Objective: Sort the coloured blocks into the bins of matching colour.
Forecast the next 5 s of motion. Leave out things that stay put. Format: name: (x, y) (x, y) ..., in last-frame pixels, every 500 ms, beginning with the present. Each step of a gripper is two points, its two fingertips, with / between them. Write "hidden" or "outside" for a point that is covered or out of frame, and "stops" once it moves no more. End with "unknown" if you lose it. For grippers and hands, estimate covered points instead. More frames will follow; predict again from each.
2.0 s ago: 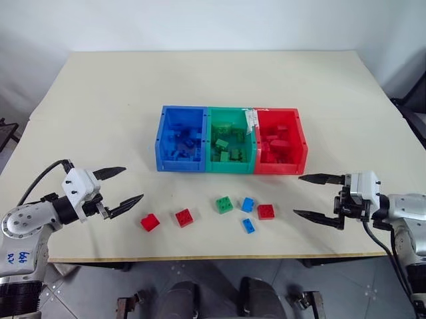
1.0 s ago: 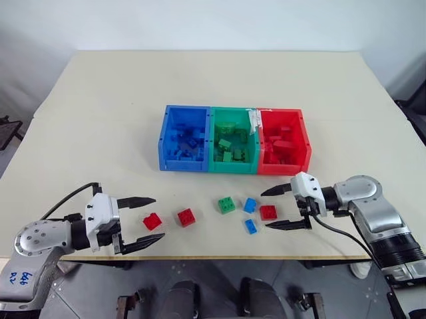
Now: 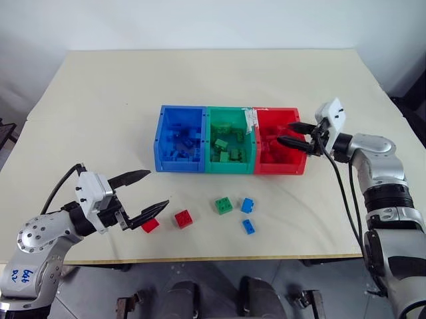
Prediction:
red square block: (284, 134) (290, 140) (282, 139) (284, 139) (283, 139) (280, 138) hidden (278, 138) (277, 138) (280, 138) (274, 137)
narrow blue block: (248, 227) (251, 227) (247, 225) (248, 225) (239, 216) (196, 174) (170, 152) (170, 153) (170, 153) (172, 153) (167, 154)
small blue block: (247, 205) (250, 206) (245, 204) (245, 202) (244, 201) (241, 201) (240, 201) (240, 200) (240, 200) (242, 201) (230, 177)
left gripper: (151, 171)/(170, 201) (170, 181)/(183, 213) (171, 198)/(179, 231) (155, 211)/(166, 244) (152, 206)/(165, 238) (132, 194)/(152, 219) (130, 184)/(153, 207) (163, 180)/(177, 211) (159, 183)/(171, 215) (150, 192)/(163, 224) (131, 189)/(152, 215)
right gripper: (288, 124)/(277, 138) (312, 159)/(306, 189) (277, 198)/(281, 232) (241, 214)/(250, 244) (234, 206)/(236, 222) (201, 151)/(194, 172) (204, 126)/(192, 155) (274, 171)/(269, 202) (263, 186)/(263, 214) (237, 194)/(238, 210) (230, 168)/(226, 184)

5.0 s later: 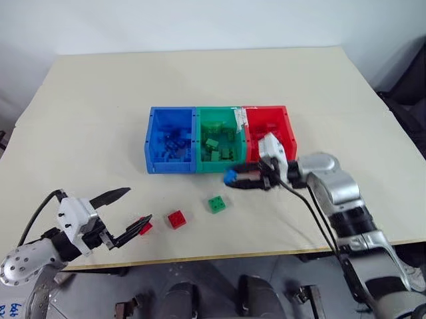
red square block: (274, 137) hidden hidden hidden hidden (286, 139) stops
narrow blue block: (167, 154) (166, 154) (168, 154) (172, 153) (176, 152) (179, 152) hidden hidden hidden hidden hidden
small blue block: (230, 177) (174, 129) (172, 146) (176, 145) (179, 145) (182, 144) hidden hidden hidden hidden hidden
green square block: (216, 204) (217, 205) (218, 205) (220, 205) (223, 204) (225, 204) (228, 179) (232, 155) (231, 142) stops
red square block: (176, 219) (176, 221) (178, 221) (180, 220) (182, 219) stops
bright red block: (142, 225) (142, 227) (144, 227) (147, 225) (149, 223) (151, 222) (151, 222) (151, 221) (148, 223) hidden hidden
left gripper: (131, 189)/(152, 215) (118, 198)/(144, 221) (130, 187)/(155, 211) (162, 189)/(181, 214) (194, 191)/(206, 217) (220, 190)/(228, 216) (224, 165)/(235, 189) (228, 140)/(242, 161) (222, 129)/(238, 156) (208, 156)/(222, 184) (194, 183)/(206, 211)
right gripper: (230, 168)/(226, 184) (177, 121)/(166, 136) (204, 124)/(197, 154) (232, 144)/(225, 175) (260, 163)/(254, 197) (282, 181)/(276, 217) (297, 172)/(283, 203) (311, 163)/(291, 189) (309, 160)/(287, 186) (298, 171)/(283, 200) (286, 182)/(278, 214)

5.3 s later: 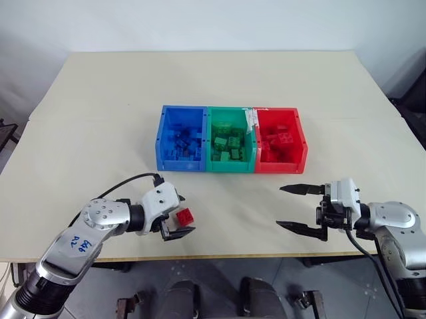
red square block: (285, 139) (288, 139) (290, 140) (289, 140) (288, 140) (287, 140) (286, 140) (288, 140) (291, 141) (294, 142) (286, 138)
red square block: (184, 217) (196, 191) (257, 139) (271, 136) (269, 146) (268, 156) (268, 157) (269, 157) (272, 158) (276, 158) (266, 156)
bright red block: hidden (153, 220) hidden hidden hidden (152, 222) (151, 223) (157, 205) (228, 159) (279, 134) (272, 141)
left gripper: (186, 199)/(196, 228) (199, 182)/(206, 199) (261, 128)/(270, 143) (228, 140)/(240, 159) (169, 171)/(183, 195) (110, 201)/(126, 230) (140, 205)/(153, 233) (159, 197)/(166, 210) (229, 153)/(237, 166) (281, 125)/(289, 142) (252, 115)/(259, 146)
right gripper: (279, 189)/(276, 222) (294, 183)/(283, 214) (328, 172)/(301, 193) (310, 175)/(290, 200) (278, 182)/(270, 214) (246, 189)/(251, 228) (262, 190)/(265, 226) (282, 192)/(279, 226) (308, 192)/(292, 220) (337, 188)/(307, 210) (321, 179)/(294, 203)

